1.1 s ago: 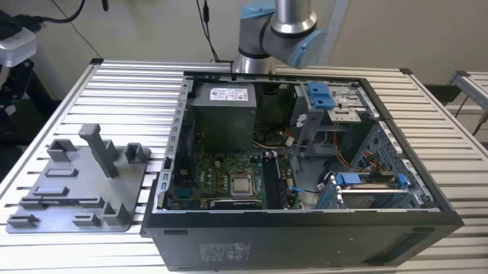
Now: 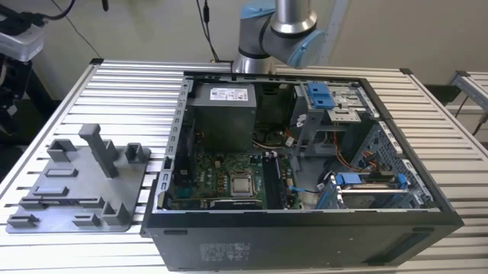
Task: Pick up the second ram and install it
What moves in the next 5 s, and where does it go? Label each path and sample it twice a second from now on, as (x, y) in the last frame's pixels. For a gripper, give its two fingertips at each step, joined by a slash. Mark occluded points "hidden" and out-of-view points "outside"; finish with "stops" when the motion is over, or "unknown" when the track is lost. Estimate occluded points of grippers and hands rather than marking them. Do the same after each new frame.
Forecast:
gripper: (10, 136)/(9, 137) (10, 136)/(10, 137) (11, 136)/(11, 136) (12, 136)/(11, 136) (14, 136)/(14, 136) (18, 135)/(18, 136) (19, 135)/(19, 136) (19, 135)/(19, 136) (19, 135)/(19, 136) (23, 133)/(15, 139) (25, 131)/(13, 141)

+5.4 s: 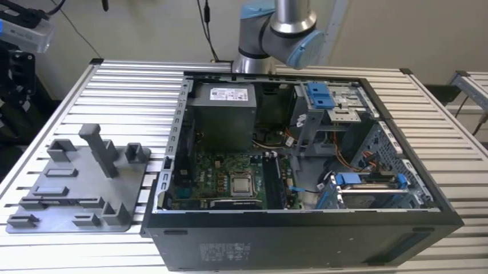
gripper: (25, 131)/(13, 141) (25, 131)/(13, 141) (27, 132)/(15, 142) (29, 135)/(17, 144) (32, 138)/(21, 147) (35, 141)/(23, 150) (37, 143)/(26, 153) (37, 143)/(26, 153) (37, 144)/(27, 154) (39, 146)/(28, 156) (41, 148)/(30, 158)

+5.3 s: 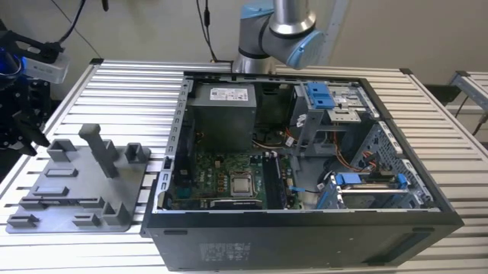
gripper: (42, 150)/(31, 159) (43, 152)/(33, 162) (45, 154)/(35, 164) (46, 156)/(36, 166) (46, 158)/(36, 167) (46, 159)/(36, 169) (46, 160)/(37, 170) stops

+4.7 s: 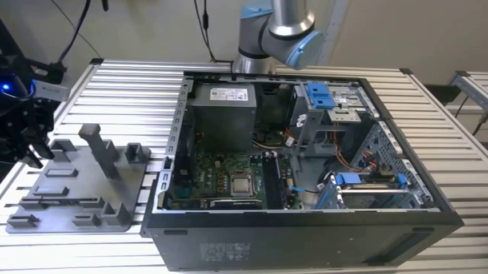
gripper: (47, 162)/(37, 172) (46, 163)/(37, 173) (47, 166)/(38, 175) (49, 169)/(41, 178) (51, 172)/(43, 181) (53, 174)/(45, 183) (55, 176)/(48, 186) (57, 179)/(50, 188) (58, 181)/(50, 191) (57, 187)/(49, 196) (56, 192)/(48, 202)

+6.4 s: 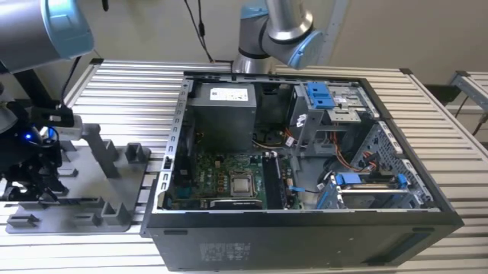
gripper: (59, 195)/(53, 205) (59, 195)/(53, 205) (60, 196)/(54, 206) (61, 197)/(55, 207) (62, 199)/(57, 209) (63, 200)/(58, 210) (64, 201)/(59, 211) (65, 202)/(60, 211) (65, 202)/(60, 211) (64, 202)/(60, 211) (63, 205)/(62, 208)

